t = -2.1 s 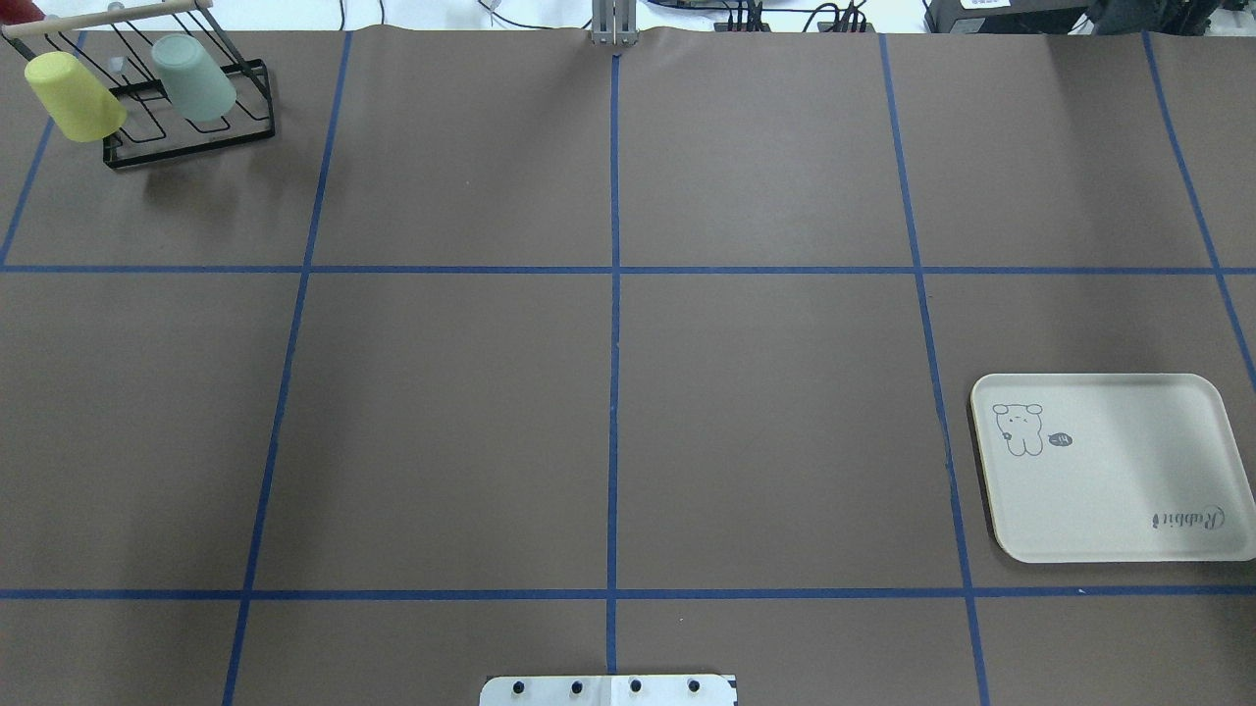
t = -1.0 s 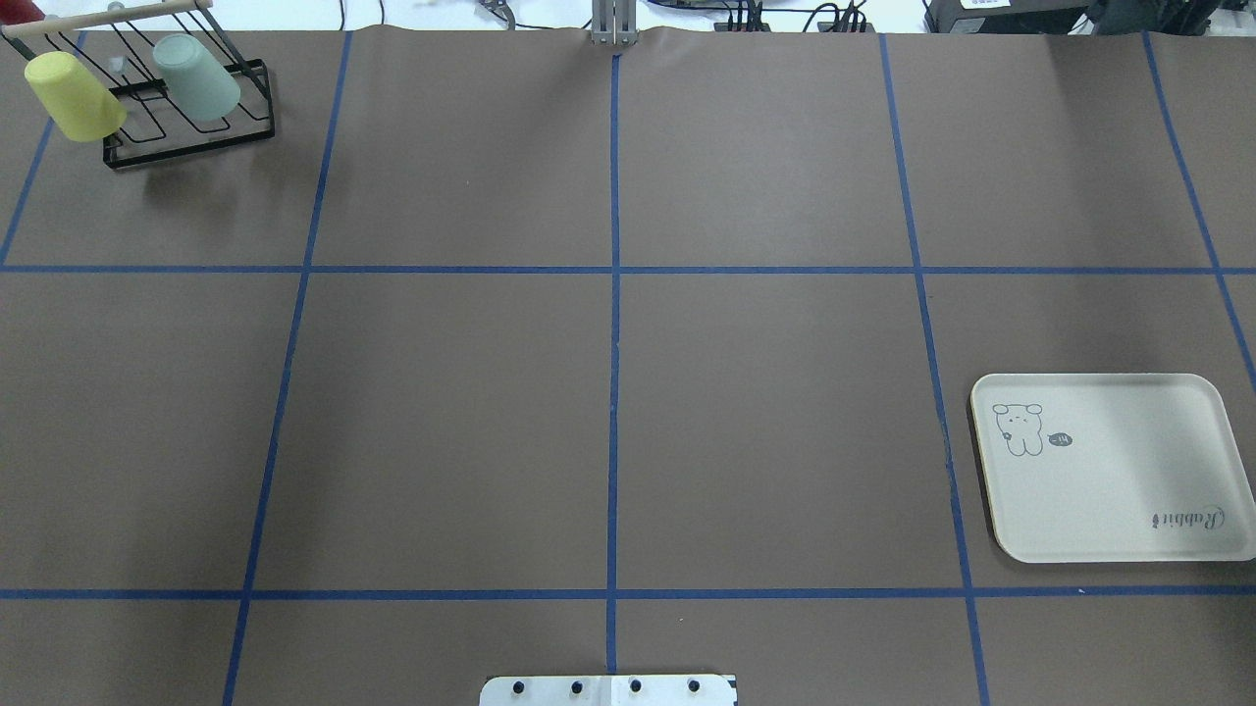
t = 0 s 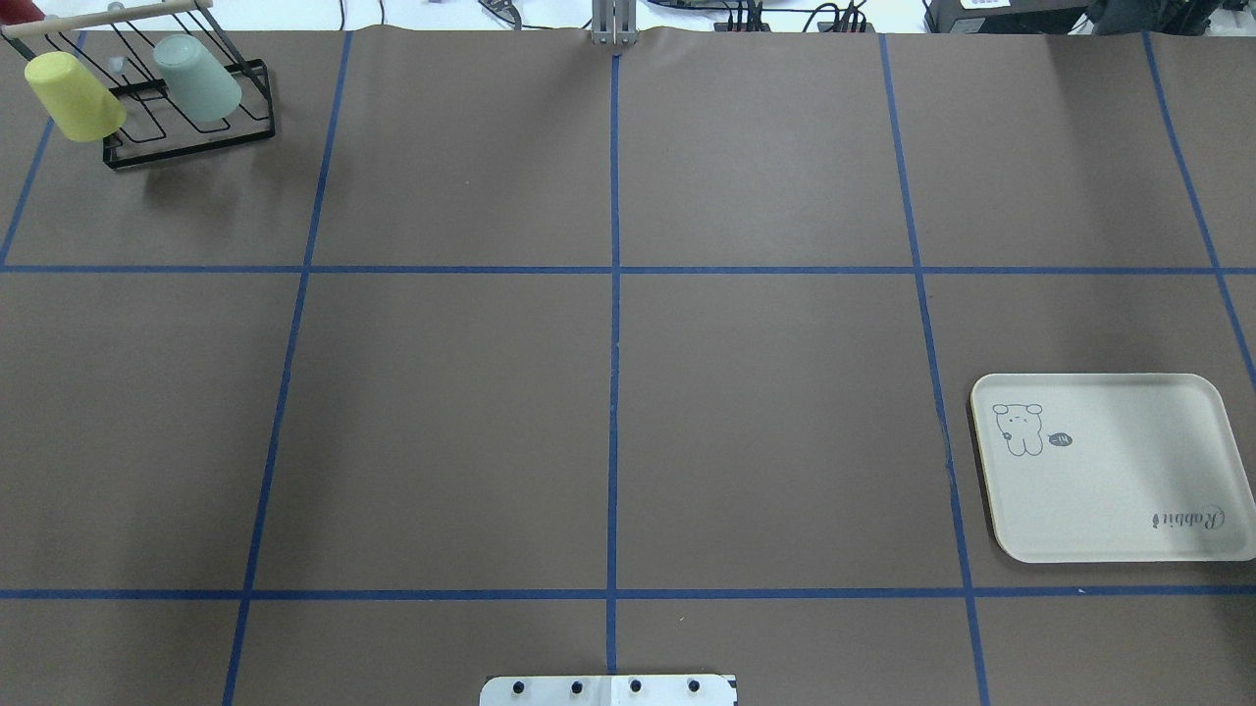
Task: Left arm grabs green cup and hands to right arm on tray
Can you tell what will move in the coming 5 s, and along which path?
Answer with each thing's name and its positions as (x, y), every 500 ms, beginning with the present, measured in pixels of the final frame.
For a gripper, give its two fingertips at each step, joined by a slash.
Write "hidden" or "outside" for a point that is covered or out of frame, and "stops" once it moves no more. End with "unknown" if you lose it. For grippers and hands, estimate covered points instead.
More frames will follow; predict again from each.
robot's left gripper: outside outside outside/(6, 159) (71, 109)/(150, 103) (119, 100)/(198, 99) (132, 105)/(207, 103) (145, 92)/(218, 90) (150, 79)/(222, 77) (147, 66)/(217, 65) stops

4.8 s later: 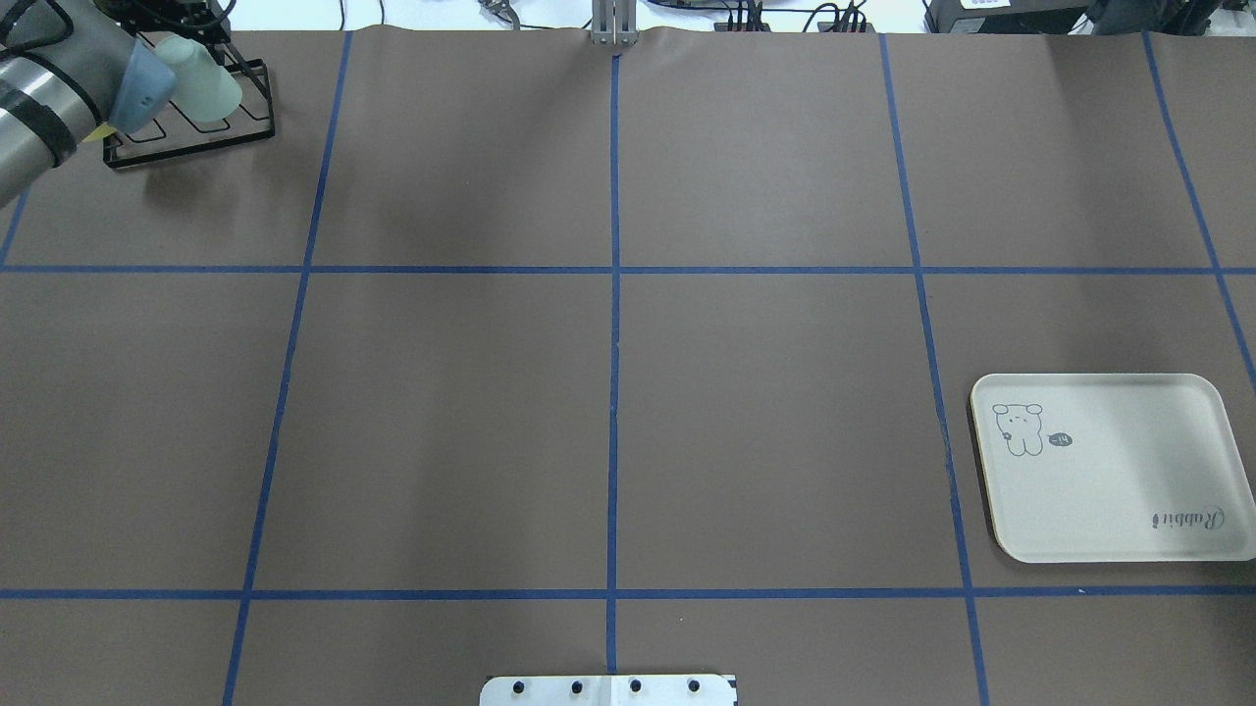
pale green cup: (194, 76) (194, 76) (190, 56) (173, 22) (180, 12) (275, 46) (404, 95) (494, 115) (569, 122) (644, 129) (641, 142)
robot's left gripper: (153, 64)/(219, 62) (155, 69)/(220, 66) (163, 61)/(215, 57) outside outside (225, 42)/(282, 0) (372, 117)/(425, 64) (491, 146)/(533, 83) (559, 131)/(586, 48) (612, 171)/(631, 77) (608, 197)/(624, 95)
robot's right gripper: outside outside outside outside outside (1216, 257)/outside (1103, 188)/(1170, 198) (1024, 162)/(1080, 193) (952, 146)/(996, 197) (876, 156)/(911, 212) (770, 187)/(792, 241)

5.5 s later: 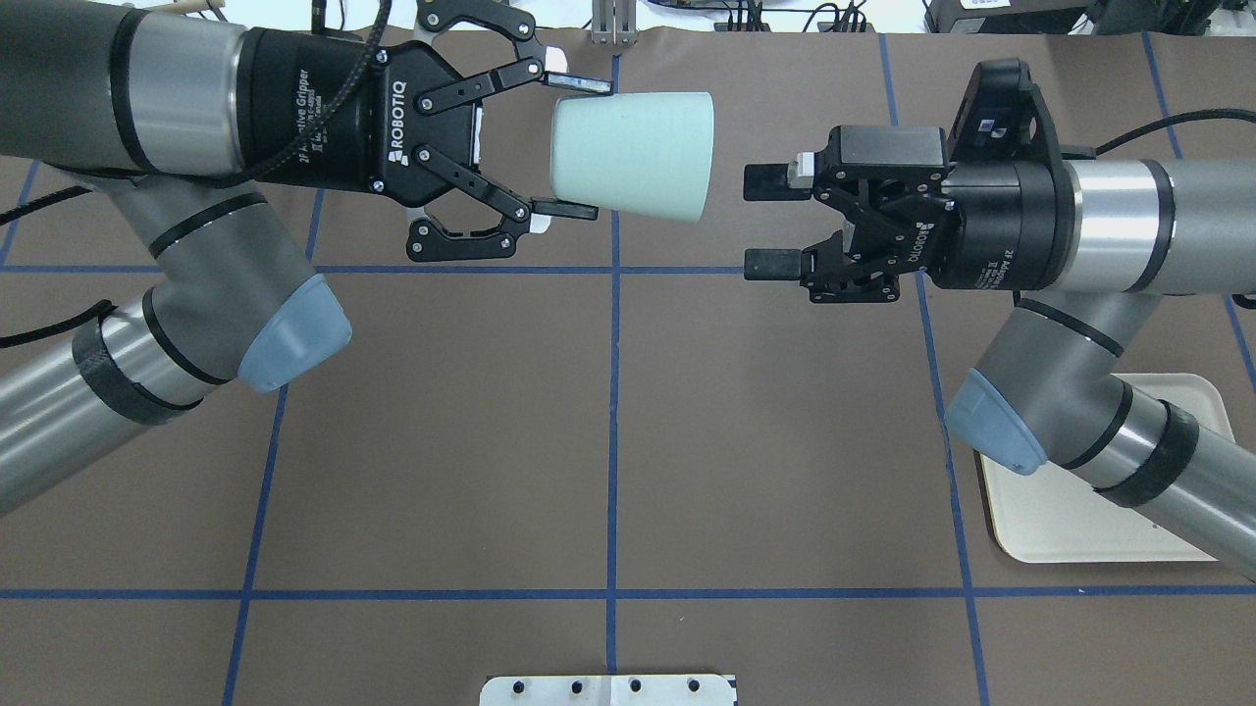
pale green cup: (634, 155) (661, 167) (687, 178) (714, 190) (718, 195) (723, 204) (733, 218) (744, 228) (756, 244) (784, 255) (840, 248)
robot's left gripper: (600, 205)/(614, 97) (621, 219)/(632, 106) (660, 236)/(669, 123) (671, 241)/(679, 129) (676, 246)/(683, 134) (681, 254)/(688, 145) (684, 268)/(691, 150) (669, 285)/(679, 129) (593, 278)/(611, 142) (473, 208)/(511, 95) (346, 177)/(385, 84)
robot's right gripper: (743, 187)/(743, 260) (734, 188)/(726, 263) (729, 203)/(714, 275) (715, 234)/(704, 274) (722, 242)/(712, 273) (725, 237)/(715, 267) (721, 253)/(720, 257) (731, 258)/(729, 261) (749, 269)/(748, 273) (787, 293)/(787, 296) (873, 246)/(874, 248)

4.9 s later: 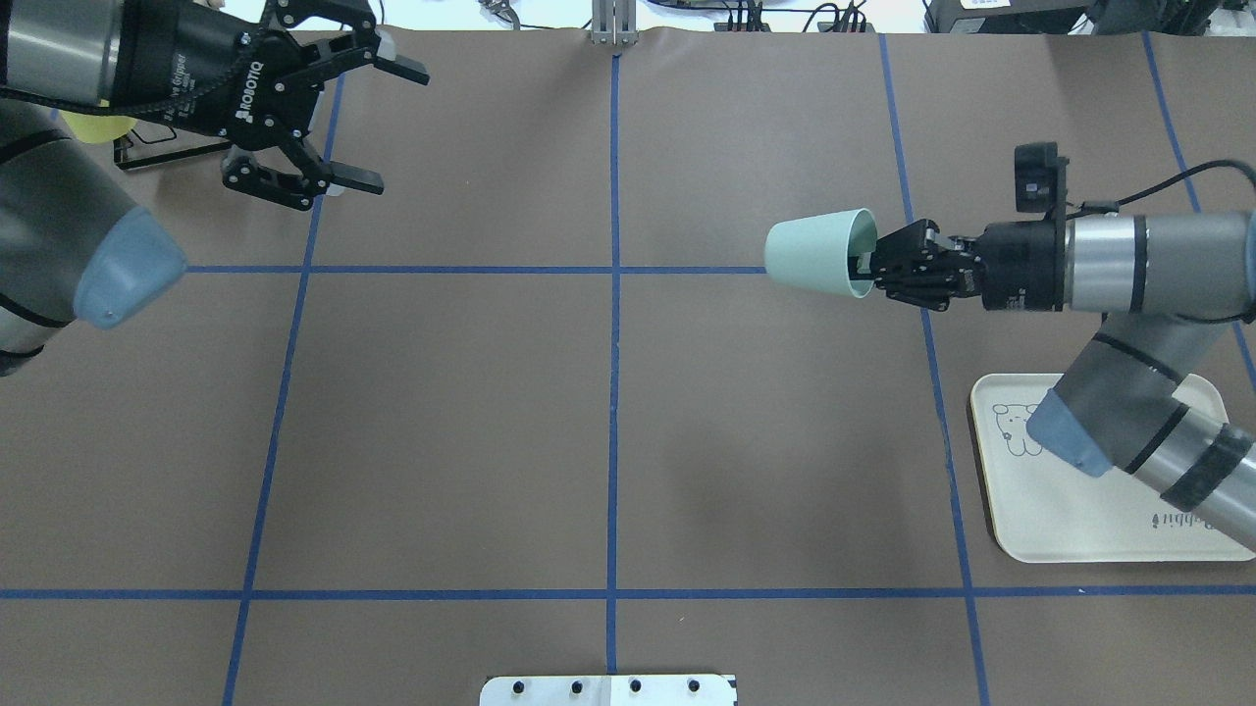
pale green cup: (820, 253) (955, 227) (1037, 266) (1118, 306) (1169, 357) (1170, 409) (1153, 431) (1142, 441) stops
robot's left gripper: (363, 178)/(402, 84) (279, 156)/(321, 75) (239, 137)/(285, 60) (224, 136)/(271, 60) (220, 144)/(267, 69) (223, 146)/(271, 71) (223, 144)/(270, 69) (222, 143)/(269, 68) (220, 139)/(267, 63) (144, 140)/(196, 83) outside/(25, 158)
robot's right gripper: (853, 256)/(854, 258) (1025, 255)/(1027, 256) (1106, 273)/(1108, 274) (1152, 305)/(1155, 306) (1205, 382)/(1208, 382) (1188, 421)/(1191, 421) (1171, 440)/(1174, 439) (1163, 444)/(1168, 444) (1145, 437)/(1193, 435) (1205, 353)/outside outside

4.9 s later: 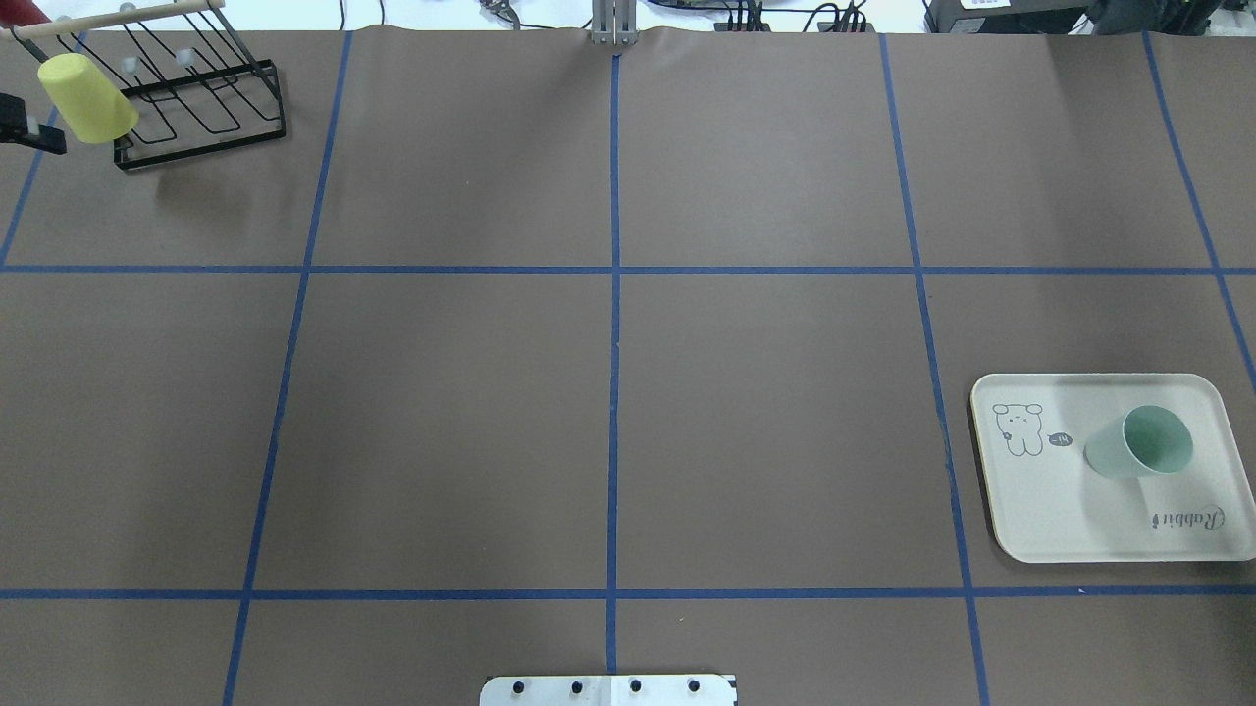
robot's left gripper: outside/(48, 150) outside outside outside outside outside outside outside outside outside outside

